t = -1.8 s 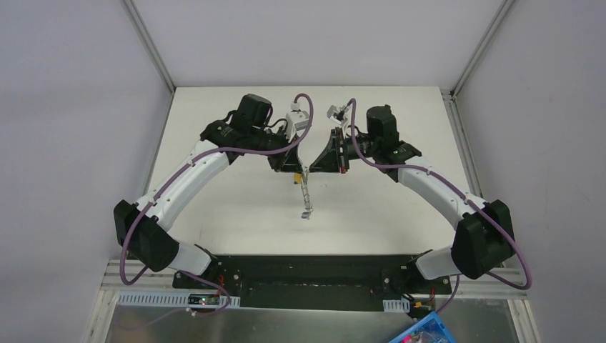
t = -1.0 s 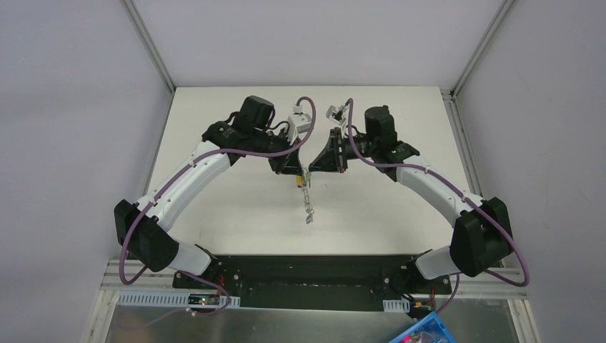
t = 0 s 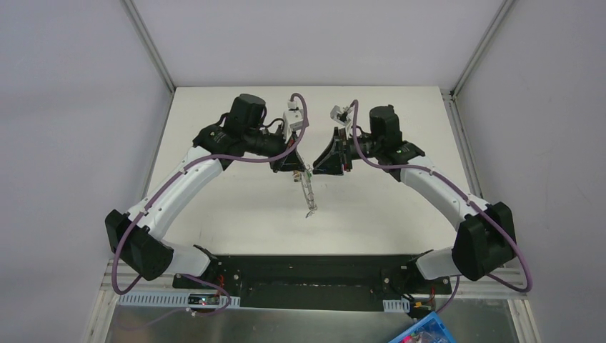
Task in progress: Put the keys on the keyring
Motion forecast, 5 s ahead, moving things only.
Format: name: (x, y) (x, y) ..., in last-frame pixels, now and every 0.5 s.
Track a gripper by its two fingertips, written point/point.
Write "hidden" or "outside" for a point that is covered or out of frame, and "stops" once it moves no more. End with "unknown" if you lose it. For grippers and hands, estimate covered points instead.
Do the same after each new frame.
key with green tag: (309, 176) (314, 182) (313, 184) (315, 184) (317, 185) (314, 190) (313, 191) (317, 187) (320, 184) (321, 183) (321, 188)
key with yellow tag: (303, 178) (307, 178) (310, 181) (310, 181) (311, 182) (308, 186) (308, 185) (310, 181) (314, 179) stops
key with blue head: (310, 213) (309, 219) (302, 218) (304, 219) (307, 220) (307, 227) (306, 226) (310, 224) stops
robot's left gripper: (307, 166)/(307, 167) (313, 169)/(313, 170) (313, 169)/(314, 170) (314, 169)/(314, 170) (315, 168)/(315, 171) (312, 164)/(313, 175) (315, 170)/(315, 176) (317, 172)/(317, 173) (324, 163)/(324, 163) (325, 162)/(325, 162) (321, 158)/(322, 163)
robot's right gripper: (313, 171)/(313, 165) (316, 174)/(316, 168) (315, 176)/(314, 172) (314, 175)/(314, 175) (316, 174)/(316, 174) (313, 182)/(313, 182) (314, 182)/(314, 182) (315, 179)/(315, 178) (322, 173)/(322, 171) (322, 170)/(322, 170) (323, 177)/(323, 177)

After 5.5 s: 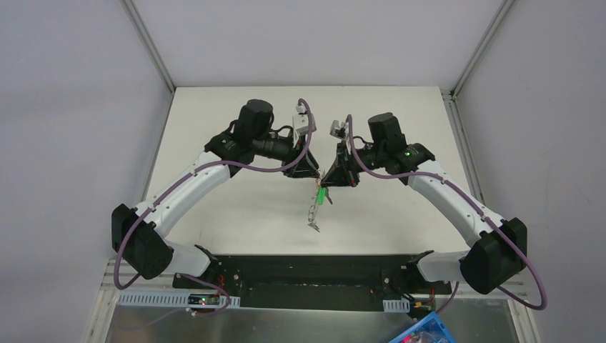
large metal keyring: (315, 201) (317, 199) (319, 197) (322, 195) (324, 194) (327, 193) (325, 194) (320, 196) stops
key with green tag: (321, 195) (322, 192) (324, 187) (326, 185) (327, 183) (328, 181) (327, 182) (326, 185) stops
key with blue head: (314, 226) (315, 225) (317, 223) (322, 220) (325, 219) (328, 217) (326, 219) (318, 221) (310, 223) (312, 226) (316, 224)
robot's left gripper: (320, 165)/(321, 173) (324, 172)/(324, 175) (324, 174)/(324, 175) (326, 166)/(326, 167) (328, 162)/(328, 163) (327, 162)/(327, 162) (320, 168)/(321, 169) (319, 168)/(320, 175) (321, 169)/(322, 177) (323, 174)/(323, 180) (324, 174)/(324, 175)
robot's right gripper: (321, 183)/(321, 183) (321, 182)/(321, 182) (321, 182)/(321, 182) (326, 174)/(326, 170) (326, 171)/(326, 169) (326, 170)/(326, 170) (324, 172)/(324, 172) (322, 177)/(322, 177) stops

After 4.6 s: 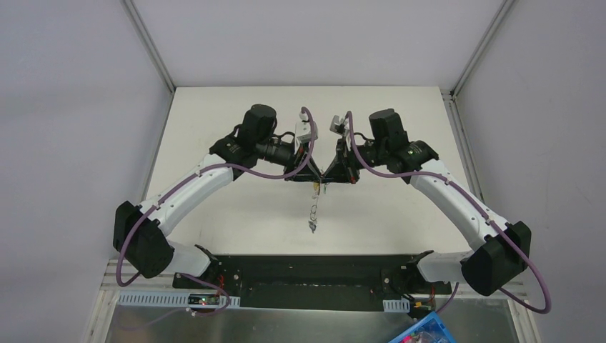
key with blue head: (312, 226) (317, 224) (317, 222) (309, 218) (315, 220) (324, 224) (317, 226) (318, 227) (321, 231) (323, 230) (328, 228)

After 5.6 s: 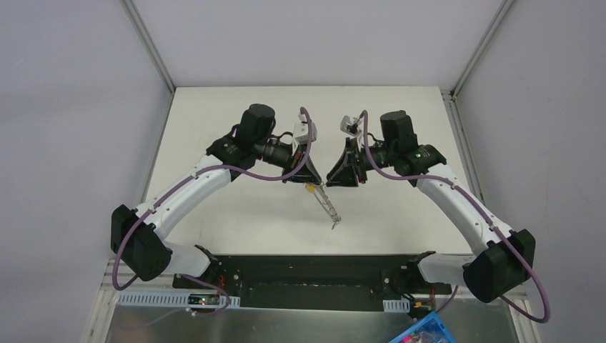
key with blue head: (335, 225) (329, 229) (322, 232) (310, 224) (306, 221) (310, 223) (316, 224) (326, 225) (332, 225) (328, 228) (321, 231)
robot's left gripper: (323, 179)/(323, 180) (324, 179)/(323, 180) (324, 178)/(324, 180) (326, 176)/(326, 177) (329, 174)/(328, 174) (329, 169)/(329, 170) (328, 168)/(328, 169) (328, 168)/(328, 169) (328, 169)/(328, 169) (320, 171)/(320, 177) (321, 175)/(321, 183)

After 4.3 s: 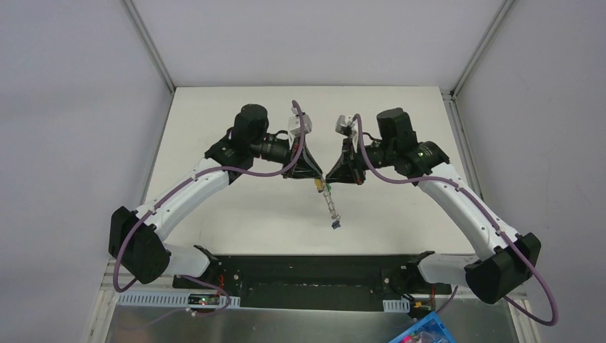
large metal keyring: (329, 199) (320, 206) (321, 205) (320, 205) (319, 206) (317, 208) (313, 206) (308, 204) (312, 205) (317, 204) (326, 201)
key with green tag: (329, 189) (323, 194) (323, 193) hidden hidden (320, 199) (320, 198) (319, 197) (320, 196) (323, 195) (328, 190)
key with blue head: (336, 225) (321, 231) (324, 231) (325, 229) (322, 233) (318, 237) (305, 233) (294, 226) (302, 230) (315, 231) (335, 223)
robot's left gripper: (323, 170)/(323, 174) (320, 175)/(319, 183) (323, 176)/(323, 182) (323, 179)/(323, 180) (320, 185)/(320, 186) (322, 183)/(322, 184) (323, 182)/(323, 183) (326, 180)/(325, 182) (326, 181)/(325, 182) (326, 180)/(326, 181) (328, 175)/(328, 176)
robot's right gripper: (326, 179)/(326, 179) (322, 184)/(322, 184) (321, 185)/(321, 185) (322, 185)/(322, 184) (328, 187)/(328, 180) (324, 193)/(323, 185) (322, 192)/(322, 192) (321, 192)/(321, 192) (322, 190)/(322, 189) (328, 188)/(327, 183) (325, 184)/(325, 181)

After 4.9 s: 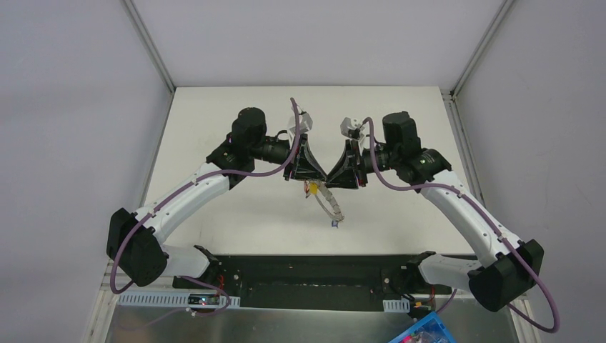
large metal keyring: (326, 201) (327, 200) (321, 201) (315, 203) (309, 204) (313, 204) (323, 202) (324, 199) (317, 195) (314, 194) (316, 201)
key with green tag: (328, 190) hidden hidden hidden (316, 195) (319, 194) hidden hidden (329, 183) stops
key with yellow tag: (312, 189) (313, 187) hidden hidden hidden hidden (319, 185) (319, 182) (320, 177) hidden (316, 188)
key with blue head: (335, 224) (337, 222) (323, 222) (310, 222) (296, 223) (301, 232) (328, 231) (333, 224) (312, 218) (289, 209) (302, 228)

